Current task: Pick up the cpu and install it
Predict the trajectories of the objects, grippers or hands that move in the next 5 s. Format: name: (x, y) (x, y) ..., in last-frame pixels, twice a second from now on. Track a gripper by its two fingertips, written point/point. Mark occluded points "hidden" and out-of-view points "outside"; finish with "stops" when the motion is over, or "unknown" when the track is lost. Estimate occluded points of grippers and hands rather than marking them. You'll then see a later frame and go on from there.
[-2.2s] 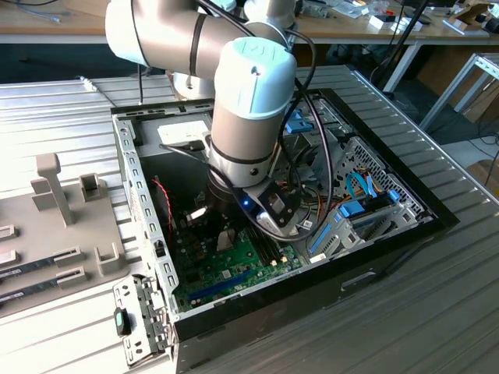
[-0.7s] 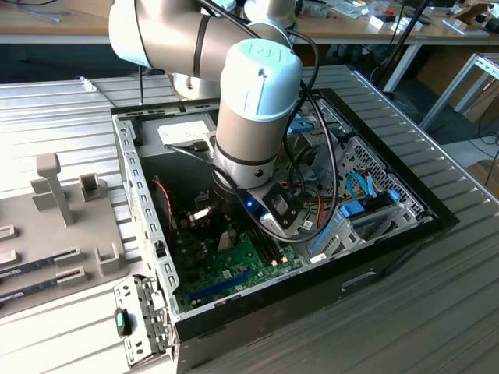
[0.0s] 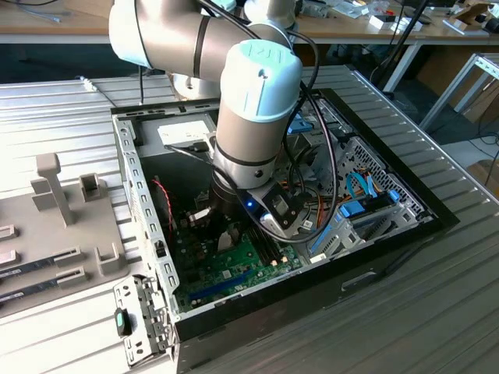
gripper: (237, 240)/(216, 246) (237, 237)/(216, 243) (234, 235)/(219, 240) (226, 234)/(224, 235) (226, 235)/(226, 235) (226, 235)/(226, 235) (227, 236)/(226, 236) (229, 238)/(228, 238) stops

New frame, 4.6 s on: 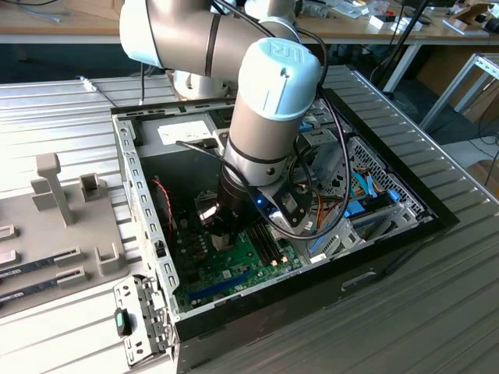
gripper: (231, 240)/(230, 240) (232, 239)/(232, 239) (241, 234)/(241, 234) (243, 229)/(242, 229) (245, 224)/(245, 224) (245, 219)/(245, 219) (246, 219)/(246, 219) (246, 219)/(246, 219) (247, 219)/(246, 219) (243, 211)/(243, 211) (236, 196)/(235, 196)

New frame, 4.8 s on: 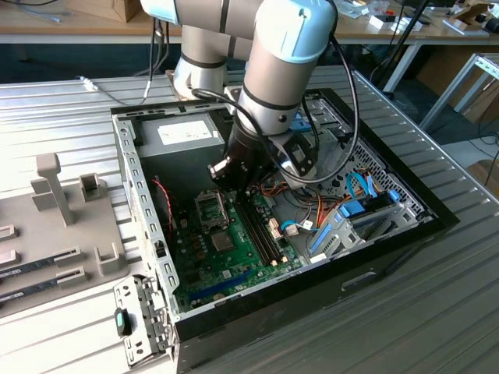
gripper: (237, 199)/(237, 199) (234, 193)/(234, 193) (232, 184)/(232, 184) (231, 185)/(231, 185) (230, 186)/(229, 187) (228, 189)/(228, 189) (230, 187)/(230, 187) (229, 182)/(229, 183) (228, 184)/(228, 185) (227, 187)/(227, 187) (227, 190)/(227, 190)

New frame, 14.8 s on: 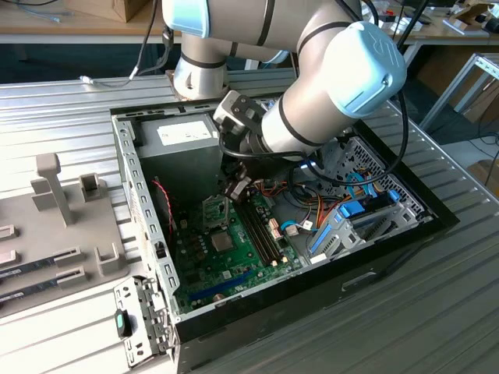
metal CPU socket cover: (216, 212) (216, 212) (216, 212) (216, 213) (216, 213) (216, 213) (216, 213) (217, 215) (219, 226) (221, 241) (221, 241)
gripper: (226, 188)/(226, 189) (226, 188)/(226, 188) (226, 187)/(226, 188) (227, 189)/(227, 189) (227, 189)/(227, 189) (227, 189)/(227, 189) (229, 192)/(229, 192) (231, 196)/(231, 196) (233, 203)/(233, 203) (235, 209)/(235, 209) (243, 206)/(243, 206)

